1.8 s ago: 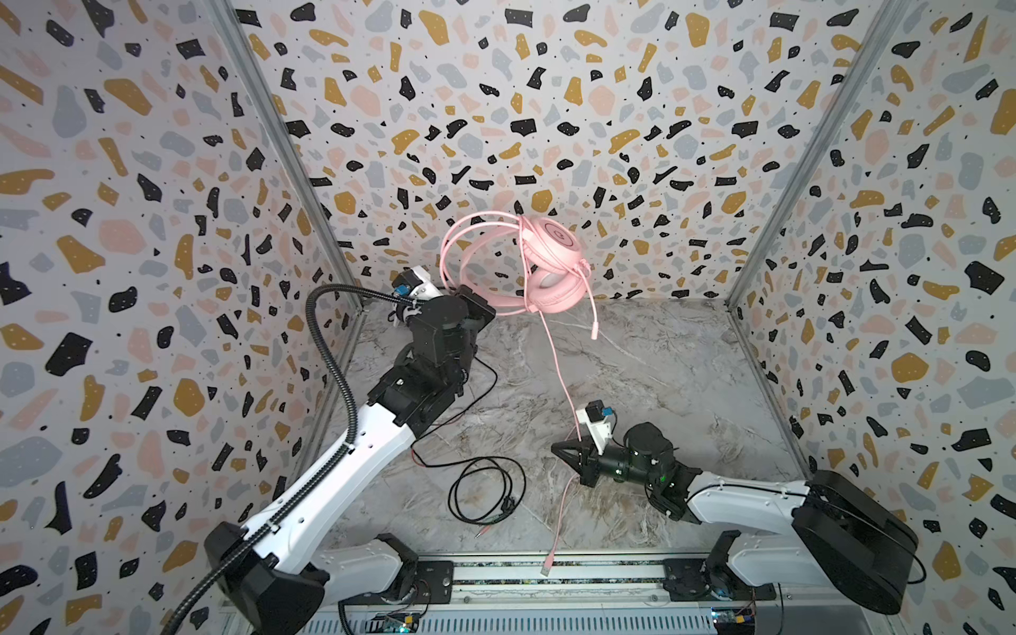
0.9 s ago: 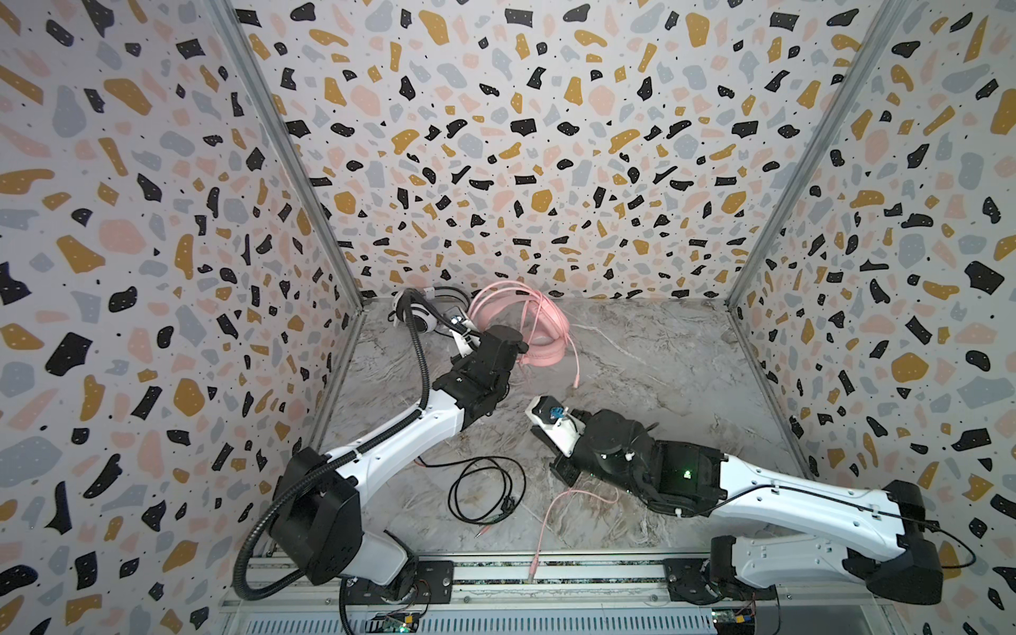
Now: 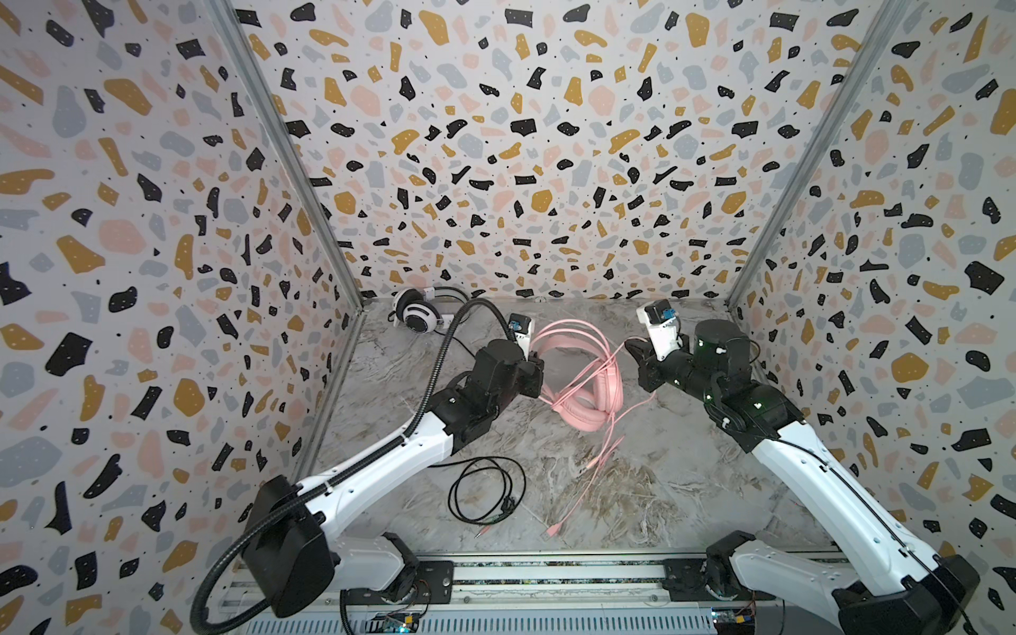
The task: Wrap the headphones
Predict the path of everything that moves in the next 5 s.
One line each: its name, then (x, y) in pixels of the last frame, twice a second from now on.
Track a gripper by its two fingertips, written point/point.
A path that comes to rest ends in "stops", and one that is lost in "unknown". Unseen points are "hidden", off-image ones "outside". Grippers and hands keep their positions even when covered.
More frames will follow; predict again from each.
pink headphones: (579, 378) (582, 399) (595, 391) (599, 359) (559, 289) (516, 292) (511, 311) (531, 351) (553, 382) (565, 398) (572, 400)
robot's left gripper: (535, 355)/(537, 355) (538, 367)/(539, 367) (555, 358)/(556, 358) (558, 324)/(559, 324) (512, 292)/(513, 292) (459, 312)/(460, 311) (452, 325)/(453, 324) (476, 350)/(478, 350) (512, 368)/(514, 368) (510, 368)/(512, 368) (528, 374)/(529, 374)
robot's right gripper: (627, 343)/(628, 342) (613, 354)/(620, 350) (595, 378)/(600, 373) (556, 397)/(561, 393) (546, 421)/(547, 420) (529, 458)/(530, 457) (551, 430)/(552, 429) (598, 371)/(600, 370) (607, 343)/(608, 342) (612, 350)/(614, 349) (598, 359)/(604, 354)

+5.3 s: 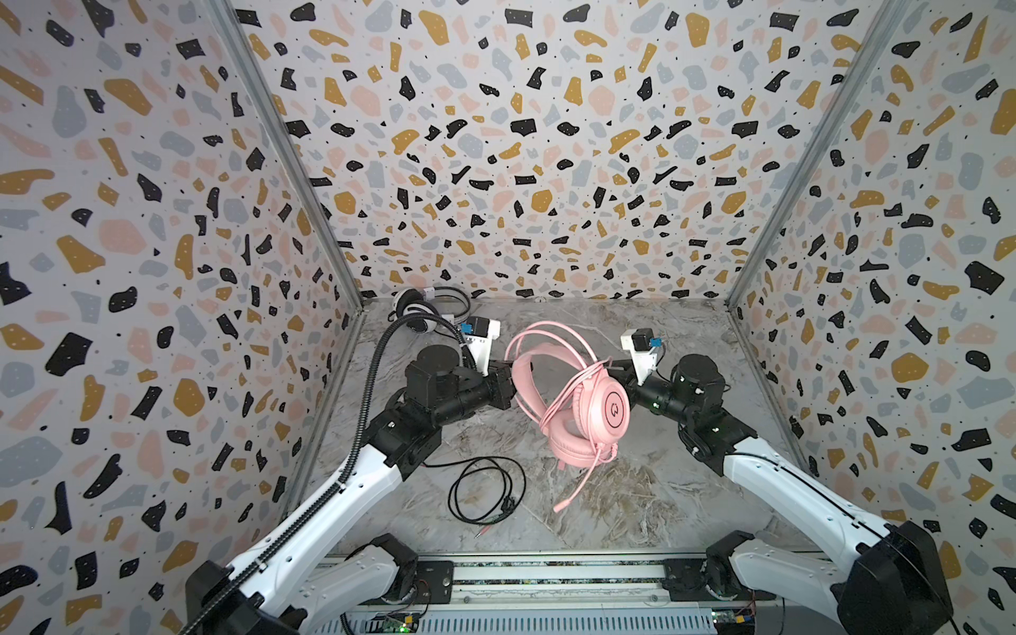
pink headphones: (576, 398) (572, 367) (568, 335) (532, 308) (525, 316) (524, 328) (546, 359) (562, 389) (572, 413) (584, 415) (582, 397)
robot's left gripper: (531, 366)/(532, 366) (536, 348)/(537, 348) (514, 321)/(515, 320) (475, 317)/(476, 316) (467, 328)/(468, 326) (458, 342)/(459, 341) (490, 351)/(492, 350) (506, 374)/(508, 374) (523, 384)/(524, 385) (536, 384)/(538, 384) (542, 368)/(543, 368)
robot's right gripper: (589, 369)/(595, 364) (566, 375)/(571, 371) (552, 404)/(553, 404) (527, 437)/(528, 436) (524, 454)/(524, 453) (521, 434)/(523, 432) (561, 369)/(563, 367) (599, 344)/(602, 341) (609, 344)/(615, 340) (601, 369)/(606, 365) (598, 383)/(603, 377)

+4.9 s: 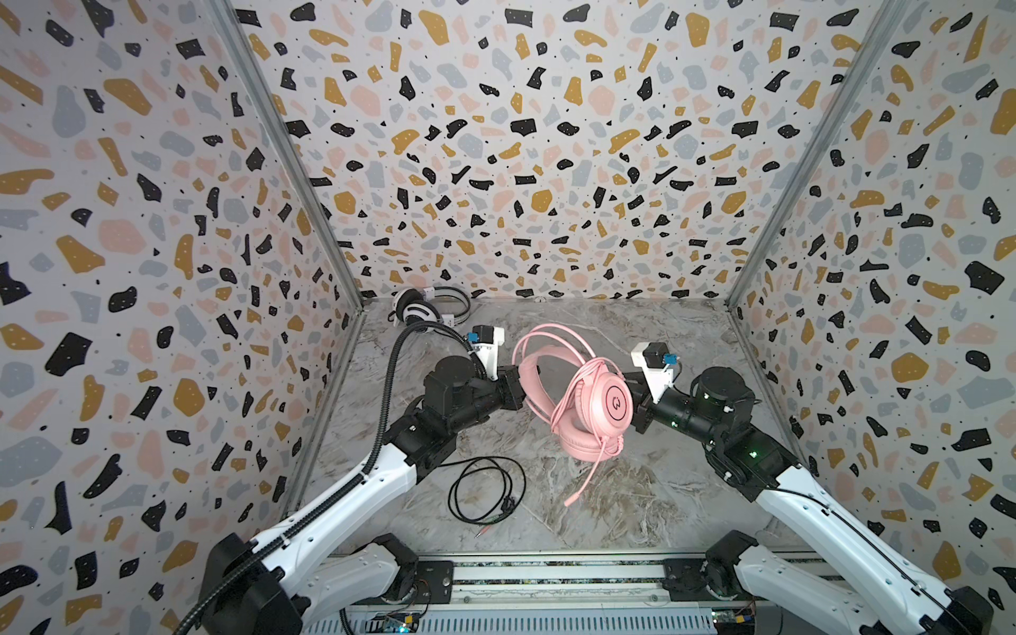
pink headphones: (581, 398) (586, 392) (569, 370) (573, 377) (602, 372) (625, 367) stops
robot's left gripper: (539, 370)/(540, 370) (544, 361)/(545, 361) (521, 360)/(523, 359) (524, 379)/(525, 379) (560, 376)/(562, 376) (582, 372)/(583, 372) (583, 371)/(593, 366) (574, 365)/(593, 358) (534, 362)/(557, 357) (423, 331)/(444, 320) (406, 297)/(426, 288)
robot's right gripper: (601, 382)/(605, 378) (595, 384)/(606, 372) (605, 417)/(620, 406) (621, 434)/(637, 428) (631, 441)/(648, 436) (634, 450)/(649, 447) (634, 449)/(650, 447) (634, 449)/(650, 447) (633, 450)/(649, 447) (627, 452)/(643, 448) (625, 451)/(640, 445)

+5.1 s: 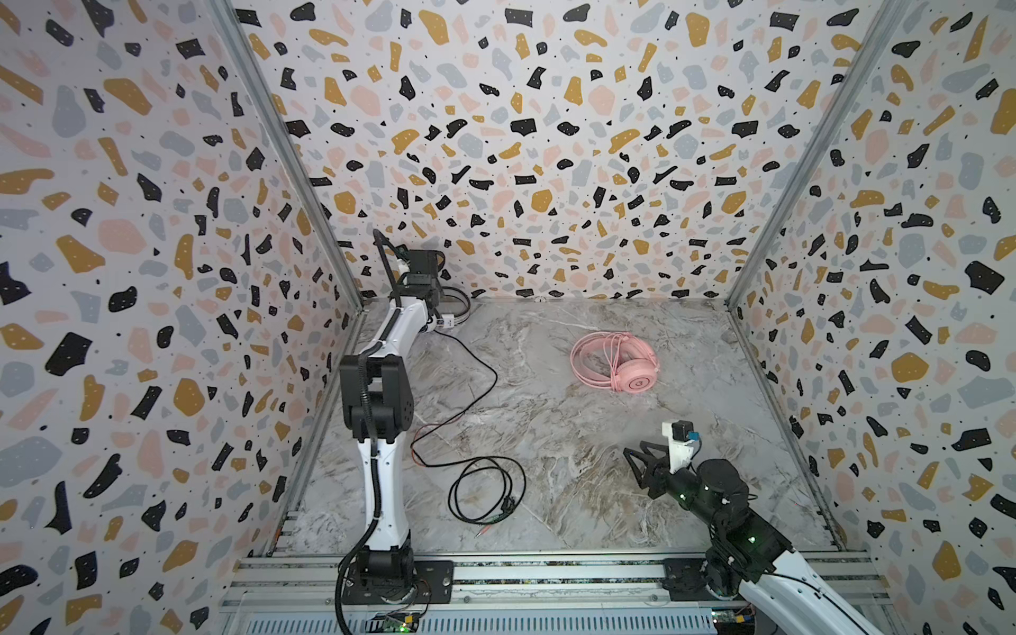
white and black headphones: (426, 310) (426, 310) (426, 310) (429, 311) (438, 320) (481, 350) (528, 381) (526, 385) (522, 413) stops
robot's left gripper: (408, 293)/(429, 285) (403, 301)/(423, 298) (398, 299)/(423, 294) (404, 300)/(429, 293) (414, 311)/(432, 304) (467, 360)/(486, 350) (483, 340)/(514, 333) (493, 361)/(517, 363) (500, 401)/(526, 403) (459, 399)/(485, 395) (481, 402)/(486, 402)

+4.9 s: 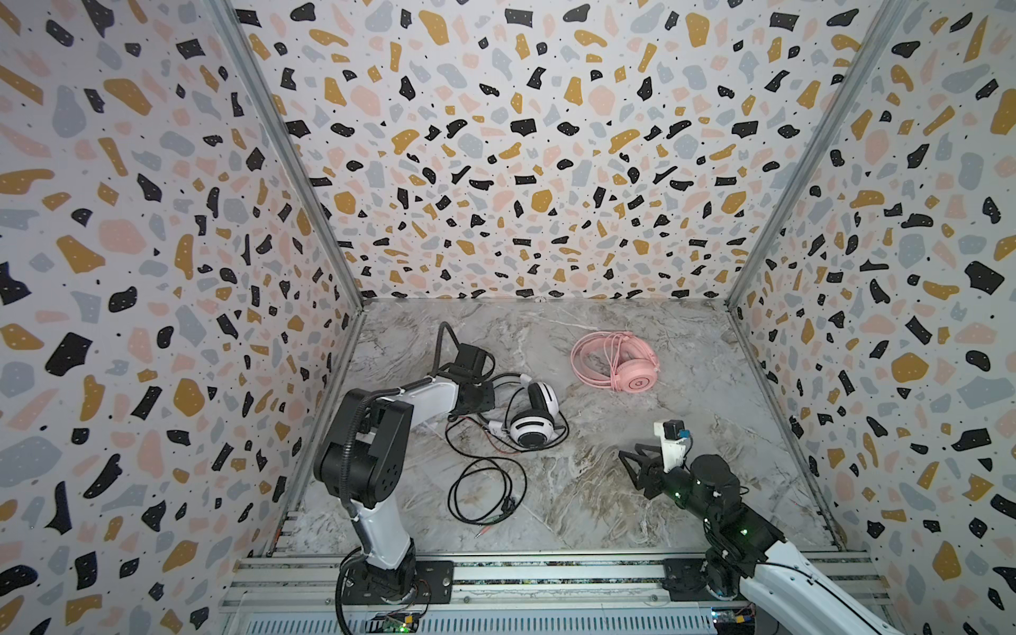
white and black headphones: (522, 413) (524, 395) (531, 405) (537, 413) (539, 418) (545, 427) (537, 413) (529, 382) (531, 332) (530, 293) (520, 296)
robot's left gripper: (478, 403)/(488, 402) (478, 378)/(480, 378) (492, 377)/(494, 377) (490, 383)/(492, 384) (488, 388)/(490, 388) (493, 391)/(510, 394) (496, 398)/(498, 398) (468, 340)/(471, 340) (484, 297)/(487, 297) (480, 272)/(482, 272) (480, 275)/(482, 274)
robot's right gripper: (619, 455)/(634, 448) (613, 455)/(632, 447) (564, 396)/(593, 376) (539, 415)/(572, 396) (550, 409)/(567, 402) (560, 411)/(574, 404) (557, 407)/(584, 392) (601, 416)/(630, 402) (580, 441)/(605, 423) (567, 425)/(592, 411) (564, 412)/(571, 409)

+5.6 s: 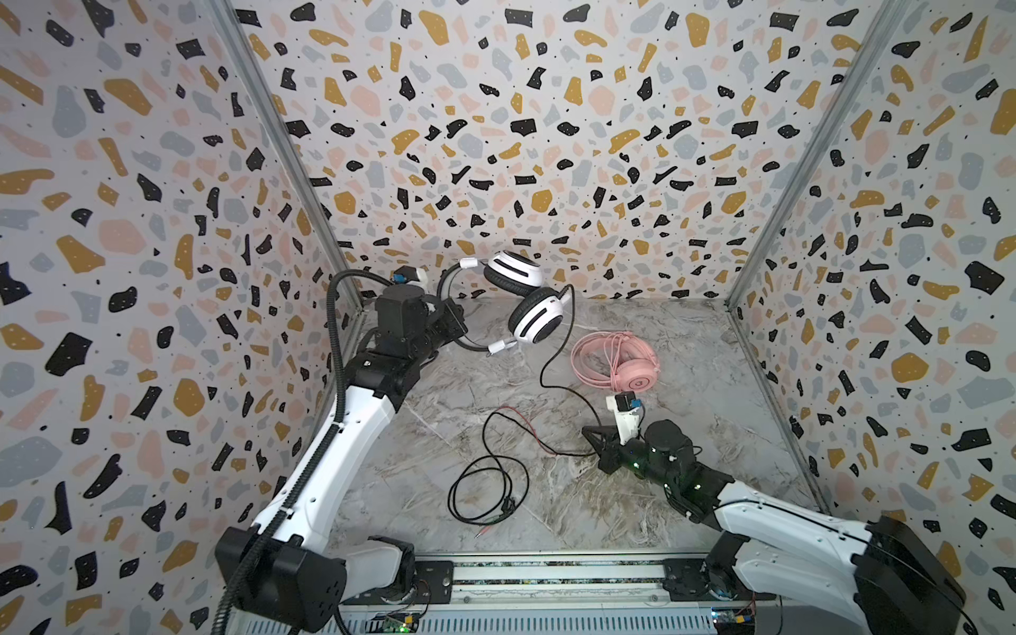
white and black headphones: (508, 300) (508, 319) (529, 347) (550, 370) (566, 382) (576, 409) (576, 419) (576, 421) (559, 398) (572, 401) (591, 411)
robot's left gripper: (460, 309)/(462, 308) (445, 315)/(448, 314) (468, 327)/(470, 328) (506, 341)/(508, 342) (525, 346)/(527, 347) (532, 374)/(534, 375) (536, 376)/(538, 378) (540, 375)/(542, 376) (509, 352)/(511, 353) (539, 362)/(542, 363) (550, 363)/(552, 364)
robot's right gripper: (584, 429)/(585, 428) (603, 423)/(604, 423) (602, 416)/(602, 416) (584, 414)/(585, 413) (573, 410)/(574, 409) (615, 369)/(615, 368) (632, 373)/(633, 372) (622, 384)/(624, 383) (619, 385)/(623, 383) (614, 376)/(617, 375) (609, 388)/(612, 387)

